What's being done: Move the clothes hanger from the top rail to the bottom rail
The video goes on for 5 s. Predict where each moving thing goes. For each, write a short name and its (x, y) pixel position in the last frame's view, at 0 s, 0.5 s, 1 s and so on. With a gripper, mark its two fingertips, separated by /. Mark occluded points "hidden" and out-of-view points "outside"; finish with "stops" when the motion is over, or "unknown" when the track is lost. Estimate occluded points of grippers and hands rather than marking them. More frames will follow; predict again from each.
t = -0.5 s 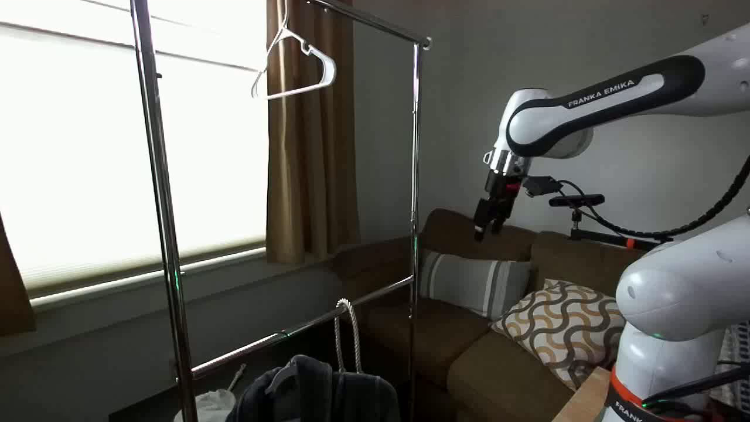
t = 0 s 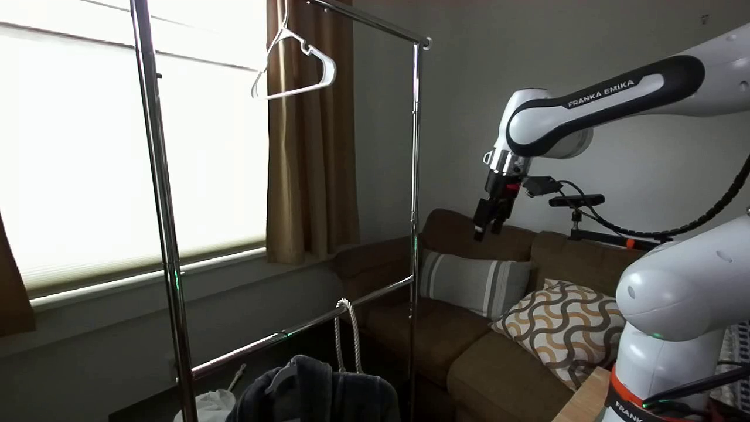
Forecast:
white plastic clothes hanger: (294, 62) (294, 62) (294, 62) (294, 62) (294, 62) (294, 62) (294, 62) (294, 62) (293, 62) (304, 62) (311, 52)
gripper: (494, 235)/(479, 241) (494, 235)/(479, 241) (489, 233)/(474, 239) (433, 162)/(420, 160) (398, 47)/(385, 29) (383, 42)/(366, 24) (375, 20)/(343, 13) (341, 46)/(310, 41) (313, 70)/(289, 65) (319, 54)/(316, 54) (327, 47)/(324, 46)

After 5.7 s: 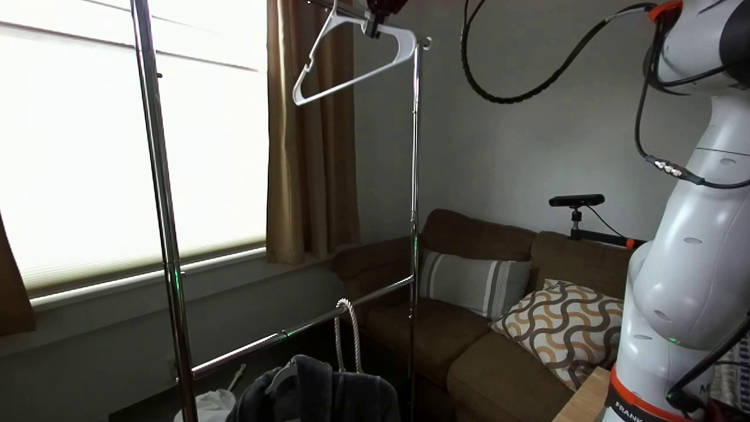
white plastic clothes hanger: (353, 52) (386, 140) (435, 222) (449, 236) (447, 259) (430, 272) (413, 299) (403, 307) (394, 310) (371, 311) (339, 312)
gripper: (374, 38)/(371, 37) (409, 127)/(407, 127) (454, 202)/(452, 203) (465, 210)/(464, 211) (451, 244)/(450, 244) (441, 246)/(439, 247) (421, 271)/(419, 272) (412, 277)/(410, 278) (403, 280)/(401, 281) (395, 280)/(393, 281) (410, 264)/(394, 270)

